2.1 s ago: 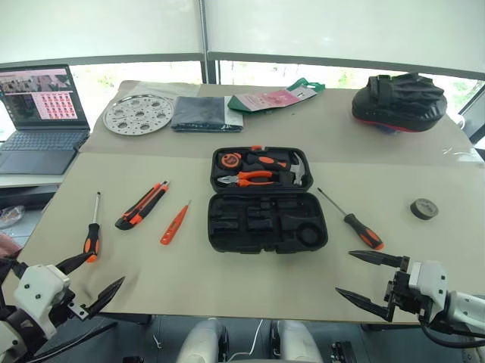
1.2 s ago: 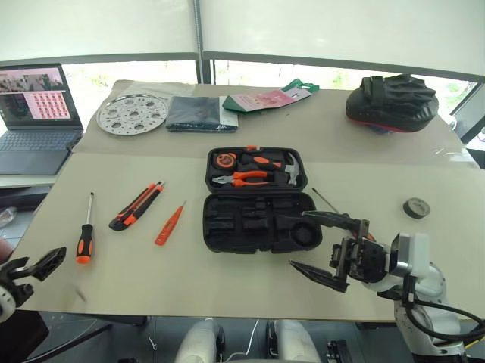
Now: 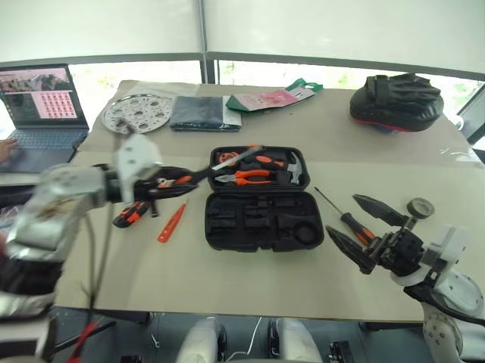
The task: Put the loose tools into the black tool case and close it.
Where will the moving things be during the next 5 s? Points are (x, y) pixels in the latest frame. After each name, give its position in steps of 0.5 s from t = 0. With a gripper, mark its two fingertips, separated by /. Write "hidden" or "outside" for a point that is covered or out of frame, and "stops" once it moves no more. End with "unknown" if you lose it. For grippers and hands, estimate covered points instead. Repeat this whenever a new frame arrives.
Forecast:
black and orange flathead screwdriver: (212, 169) (242, 189) (250, 200) (250, 200) (250, 200) (247, 201) (244, 202) (245, 202) (244, 203) (238, 203) (239, 203)
black and orange Phillips screwdriver: (351, 220) (349, 219) (351, 220) (350, 219) (350, 219) (347, 218) (344, 217) (345, 217) (342, 202) (322, 181) (299, 193)
orange voltage tester pen: (173, 222) (171, 223) (173, 223) (171, 225) hidden hidden (171, 227) (172, 227) (170, 229) (165, 230) (166, 230)
orange and black utility knife: (140, 204) hidden hidden hidden (137, 206) (136, 207) (135, 208) (136, 208) (133, 209) (126, 211) (128, 210)
roll of black tape: (421, 208) (418, 206) (421, 208) (419, 206) (418, 205) (415, 204) (412, 202) (414, 203) (420, 205) hidden hidden
black tool case: (262, 199) (260, 199) (263, 199) (261, 198) (261, 198) (259, 198) (256, 198) (258, 198) (256, 199) (250, 199) (251, 200)
left gripper: (194, 172)/(198, 185) (226, 188)/(227, 197) (239, 196)/(239, 203) (249, 193)/(251, 199) (247, 196)/(247, 203) (217, 204)/(220, 223) (188, 212)/(193, 244) (181, 214)/(189, 251) (181, 210)/(192, 248) (178, 207)/(191, 242) (179, 211)/(192, 247)
right gripper: (352, 196)/(326, 225) (363, 190)/(332, 217) (366, 190)/(333, 217) (360, 195)/(328, 221) (363, 199)/(332, 223) (388, 215)/(355, 236) (412, 231)/(378, 248) (377, 216)/(358, 231) (342, 201)/(337, 210) (323, 179)/(320, 189) (304, 190)/(302, 200)

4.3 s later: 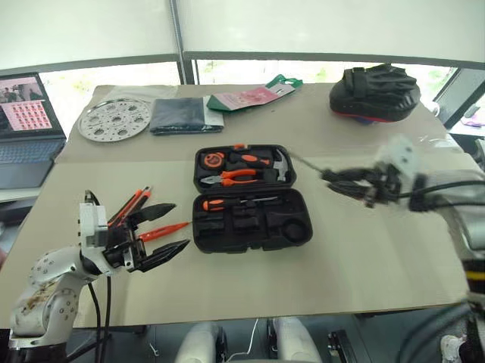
black and orange Phillips screwdriver: (332, 177) (308, 188) (284, 200) (264, 209) (264, 209) (262, 214) (259, 214) (256, 214) (254, 213) (261, 216) (260, 216)
left gripper: (177, 205)/(190, 240) (179, 210)/(192, 245) (180, 214)/(193, 250) (182, 217)/(195, 253) (182, 214)/(196, 249) (182, 215)/(196, 248) (181, 218)/(195, 251) (179, 222)/(194, 256) (177, 228)/(192, 261) (177, 225)/(192, 259) (143, 228)/(165, 254)
right gripper: (330, 175)/(327, 185) (311, 186)/(310, 196) (293, 197)/(292, 206) (274, 205)/(274, 216) (267, 201)/(268, 211) (261, 204)/(261, 210) (256, 206)/(257, 211) (252, 207)/(254, 212) (249, 208)/(251, 213) (254, 211)/(255, 216) (268, 197)/(265, 209)

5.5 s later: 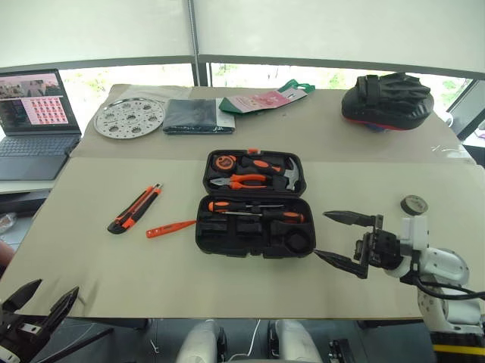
orange voltage tester pen: (171, 228) (170, 228) (169, 229) (189, 226) (224, 219) (236, 222) (231, 222) (233, 221) (233, 221) (232, 222) (229, 224)
left gripper: (42, 279)/(79, 287) (99, 254)/(122, 264) (157, 228)/(166, 241) (187, 224)/(189, 231) (219, 218)/(220, 224) (230, 217)/(230, 225) (226, 218)/(226, 226) (231, 204)/(230, 228) (235, 212)/(234, 222) (235, 217)/(235, 221) (168, 219)/(180, 229)
right gripper: (323, 213)/(313, 250) (318, 208)/(307, 246) (314, 204)/(301, 242) (321, 206)/(308, 244) (331, 211)/(318, 248) (333, 216)/(320, 253) (333, 214)/(318, 251) (331, 213)/(316, 249) (327, 214)/(313, 250) stops

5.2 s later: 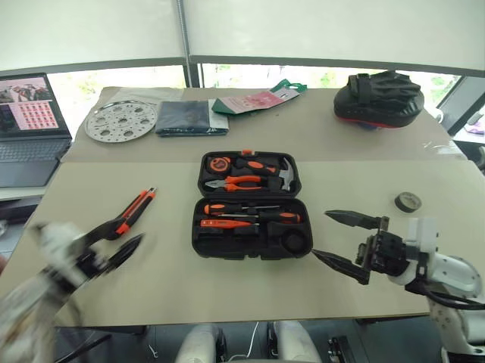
black and orange flathead screwdriver: (239, 208) (249, 207) (246, 207) stops
orange voltage tester pen: (227, 224) (238, 221) (235, 222) stops
orange and black utility knife: (130, 213) (143, 206) (148, 206) (174, 206) (206, 222) (238, 237) (244, 242) stops
roll of black tape: (408, 202) (420, 211) (416, 209) stops
black tool case: (251, 206) (261, 206) stops
left gripper: (124, 219)/(144, 234) (50, 249)/(86, 253) (108, 216)/(130, 225) (171, 201)/(178, 219) (201, 218)/(205, 233) (231, 234)/(232, 246) (242, 227)/(242, 244) (256, 227)/(256, 237) (259, 233)/(258, 238) (257, 232)/(255, 236) (256, 230)/(253, 235)
right gripper: (324, 213)/(311, 250) (311, 207)/(296, 244) (320, 203)/(302, 240) (338, 210)/(321, 249) (348, 219)/(332, 257) (358, 227)/(343, 266) (357, 223)/(341, 261) (355, 220)/(337, 257) (351, 220)/(333, 256) (348, 220)/(331, 256) (346, 221)/(329, 256)

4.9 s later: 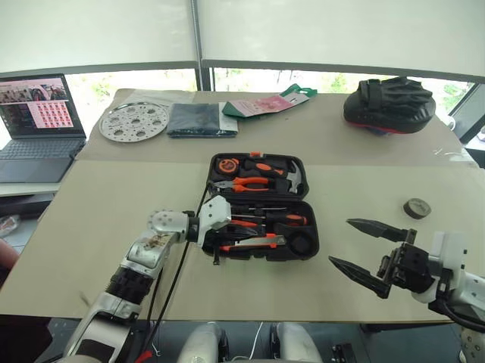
black and orange flathead screwdriver: (246, 209) (244, 210) (242, 213) (245, 212) (239, 210) (242, 210) (240, 210) (236, 209) (243, 208) stops
black and orange Phillips screwdriver: (268, 218) (267, 219) (264, 221) (268, 221) (261, 218) (265, 219) (263, 218) (258, 217) (266, 217) stops
orange voltage tester pen: (234, 223) (232, 225) (230, 227) (233, 227) (227, 225) (230, 225) (229, 225) (224, 226) (230, 224) stops
orange and black utility knife: (246, 243) (244, 244) (241, 246) (242, 247) (237, 244) (240, 245) (239, 245) (234, 245) (240, 244) stops
roll of black tape: (417, 208) (414, 209) (410, 209) (418, 210) (408, 202) (415, 206) (410, 204) (385, 188) (312, 227) (299, 242) (302, 244)
black tool case: (259, 207) (257, 209) (255, 211) (258, 209) (251, 207) (255, 207) (252, 207) (247, 206) (255, 206) stops
left gripper: (256, 231)/(253, 235) (256, 229)/(255, 235) (250, 235)/(249, 240) (205, 205)/(214, 235) (170, 205)/(177, 238) (205, 200)/(214, 234) (212, 202)/(221, 235) (206, 214)/(214, 246) (197, 224)/(204, 260) (193, 226)/(202, 261) (189, 225)/(201, 256)
right gripper: (346, 221)/(329, 256) (346, 219)/(327, 256) (344, 218)/(326, 253) (403, 226)/(375, 252) (462, 240)/(424, 250) (419, 203)/(394, 219) (403, 208)/(394, 215) (379, 191)/(375, 197) (312, 230)/(306, 239) (298, 245)/(295, 262) (297, 247)/(302, 278)

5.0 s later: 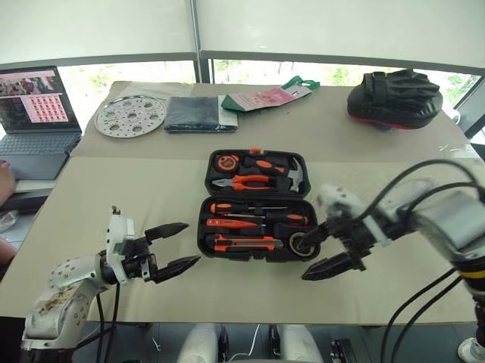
black and orange flathead screwdriver: (246, 208) (242, 208) (246, 209) (249, 221) (249, 220) (251, 220) (252, 219) (245, 221) (237, 231) hidden hidden
black and orange Phillips screwdriver: (269, 218) (266, 217) (270, 219) (273, 230) (273, 229) (274, 230) (276, 230) (269, 231) (263, 236) hidden hidden
orange voltage tester pen: (234, 224) (230, 224) (234, 225) (236, 237) (236, 237) (238, 237) (239, 235) (232, 239) (226, 248) hidden hidden
orange and black utility knife: (243, 244) (240, 244) (244, 245) (247, 258) (247, 258) (248, 258) (249, 257) (243, 260) (237, 269) hidden hidden
roll of black tape: (302, 244) (299, 243) (302, 244) (307, 258) (307, 258) (309, 258) (309, 258) (304, 259) (299, 263) hidden hidden
black tool case: (258, 206) (255, 205) (258, 206) (261, 217) (262, 217) (263, 217) (264, 216) (258, 210) (254, 237) (256, 250) (253, 251)
left gripper: (189, 225)/(201, 256) (186, 185)/(188, 188) (206, 196)/(208, 199) (195, 206)/(202, 212) (183, 198)/(196, 207) (204, 191)/(209, 198) (220, 185)/(218, 189) (201, 184)/(204, 188) (184, 213)/(188, 222) (171, 219)/(174, 225) (193, 216)/(194, 221)
right gripper: (297, 247)/(302, 278) (321, 188)/(317, 194) (305, 197)/(303, 201) (318, 206)/(312, 212) (329, 199)/(319, 209) (319, 190)/(314, 197) (311, 184)/(310, 188) (311, 180)/(311, 185) (320, 209)/(313, 217) (346, 257)/(342, 261) (314, 283)/(311, 286)

